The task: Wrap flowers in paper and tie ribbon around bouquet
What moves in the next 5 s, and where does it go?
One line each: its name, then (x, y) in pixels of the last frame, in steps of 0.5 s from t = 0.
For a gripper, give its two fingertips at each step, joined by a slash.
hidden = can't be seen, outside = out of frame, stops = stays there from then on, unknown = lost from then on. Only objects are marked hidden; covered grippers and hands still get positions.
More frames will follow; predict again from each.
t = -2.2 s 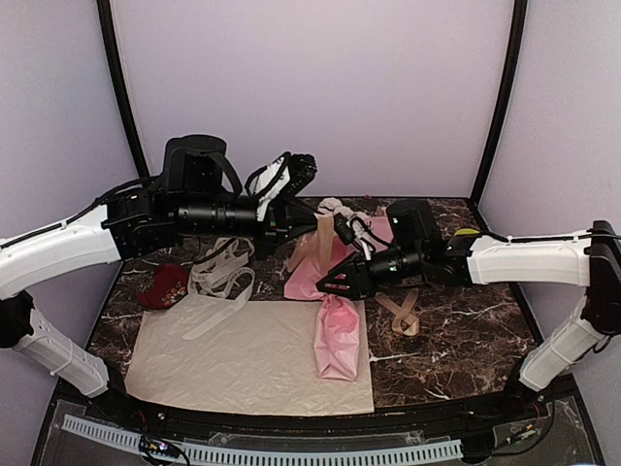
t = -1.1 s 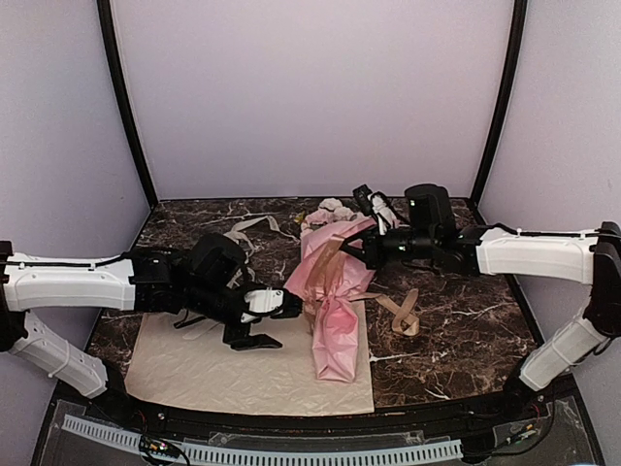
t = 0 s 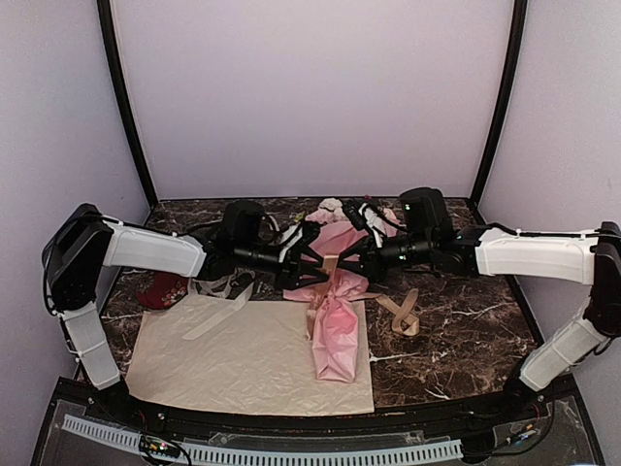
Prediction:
tan satin ribbon: (357, 299) (357, 299) (358, 301) (359, 303) (354, 302) (341, 296) (329, 290) (319, 290) (314, 301) stops
robot's left gripper: (327, 265)/(328, 279) (330, 276)/(330, 278) (331, 287)/(331, 288) (332, 287)/(332, 287) (330, 288)/(330, 289) (329, 288)/(329, 288) (325, 294)/(325, 294) (325, 291)/(325, 292) (326, 293)/(326, 294) (326, 294)/(326, 295) (324, 287)/(326, 299)
robot's right gripper: (334, 263)/(334, 263) (333, 263)/(334, 263) (392, 255)/(411, 253) (391, 312)/(410, 311) (402, 329)/(403, 329) (337, 206)/(338, 206) (261, 222)/(263, 222) (249, 218)/(285, 208) (321, 259)/(332, 245) (325, 281)/(327, 276) (327, 276)/(327, 275)

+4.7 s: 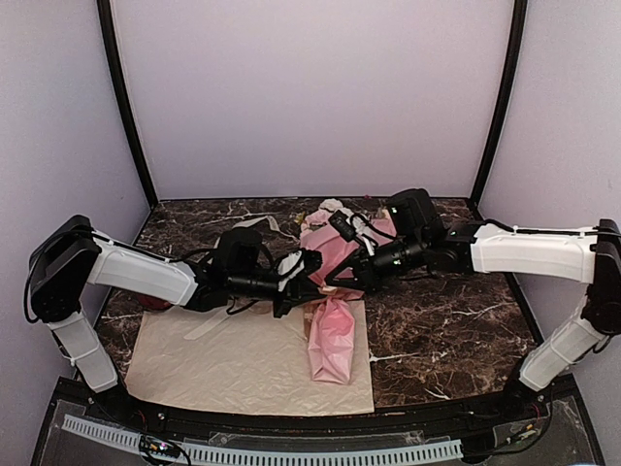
tan satin ribbon: (312, 304) (317, 299) (324, 296) (323, 295) (330, 300) (341, 311) (350, 320) stops
robot's left gripper: (326, 294)/(326, 295) (318, 286)/(322, 308) (268, 293)/(282, 313) (269, 307)/(270, 308) (302, 320)/(302, 321) (370, 329)/(370, 329) (391, 331)/(390, 336) (372, 328)/(369, 353) (303, 243)/(313, 261) (321, 262)/(330, 276) (330, 274)/(330, 274)
robot's right gripper: (327, 281)/(327, 281) (327, 273)/(328, 273) (327, 271)/(327, 271) (327, 270)/(327, 270) (324, 260)/(324, 260) (325, 247)/(325, 247) (323, 250)/(324, 250) (325, 251)/(326, 251) (322, 254)/(322, 253) (314, 256)/(315, 256) (326, 252)/(331, 250)

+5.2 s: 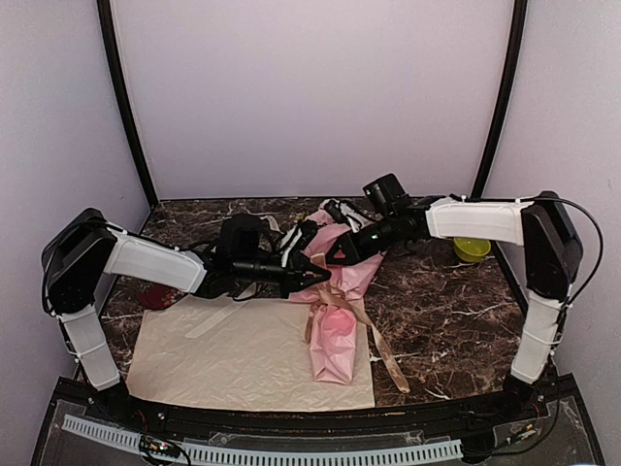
robot's left gripper: (330, 275)/(330, 276) (329, 274)/(330, 275) (326, 275)/(326, 276) (325, 283)/(325, 284) (323, 286)/(324, 289) (323, 288)/(323, 290) (322, 287)/(323, 290) (321, 286)/(325, 303) (323, 287)/(327, 304) (325, 289)/(329, 300) (323, 288)/(326, 294)
robot's right gripper: (325, 261)/(328, 260) (328, 287)/(330, 286) (325, 302)/(327, 301) (329, 302)/(331, 301) (330, 295)/(334, 292) (330, 299)/(334, 296) (332, 300)/(332, 300) (332, 287)/(332, 287) stops

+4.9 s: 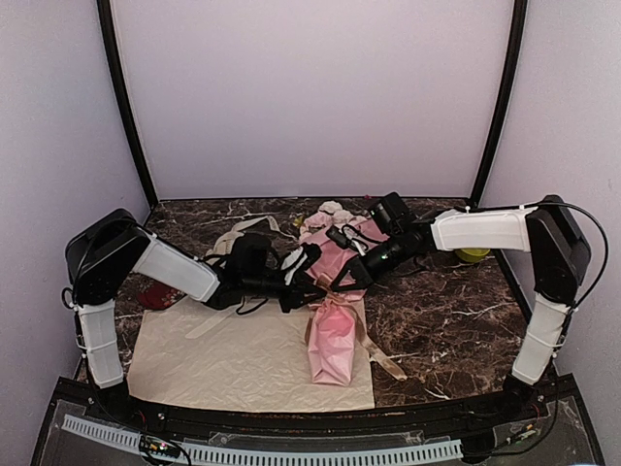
robot's right gripper: (332, 289)/(333, 289) (331, 290)/(336, 288) (329, 271)/(331, 271) (327, 295)/(330, 293) (323, 295)/(326, 293) (325, 297)/(328, 296) (328, 292)/(331, 290) (329, 287)/(329, 287) (328, 291)/(330, 289) (329, 292)/(332, 290) (331, 296)/(333, 294)

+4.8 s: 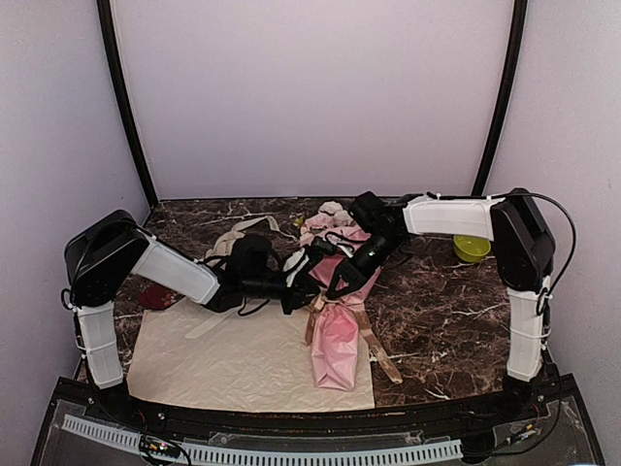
robot's right gripper: (329, 296)/(332, 294) (331, 294)/(334, 291) (331, 283)/(334, 281) (330, 289)/(333, 286) (329, 293)/(332, 290) (328, 294)/(331, 290) (329, 301)/(331, 297) (327, 303)/(328, 300) (328, 300)/(329, 298) stops

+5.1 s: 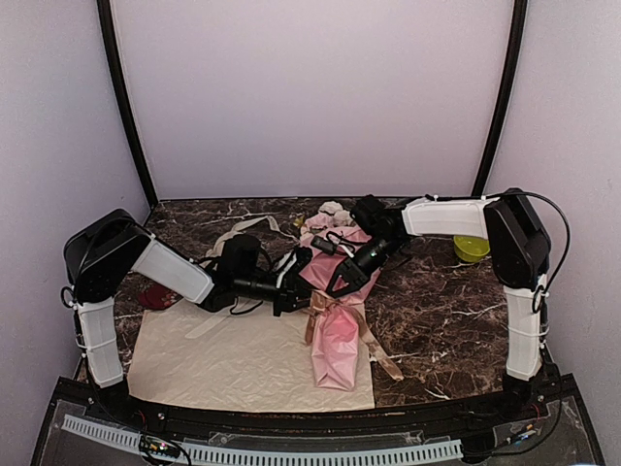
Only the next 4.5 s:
robot's left gripper: (321, 295)/(322, 300) (321, 296)/(322, 300) (320, 296)/(321, 300) (314, 294)/(317, 307) (300, 282)/(304, 297) (309, 307)/(314, 316) (317, 300)/(325, 314) (317, 295)/(326, 309) (318, 293)/(329, 308) (314, 292)/(325, 304)
robot's right gripper: (326, 298)/(329, 295) (325, 299)/(327, 296) (326, 300)/(326, 300) (326, 291)/(326, 291) (325, 285)/(325, 284) (323, 287)/(324, 286) stops

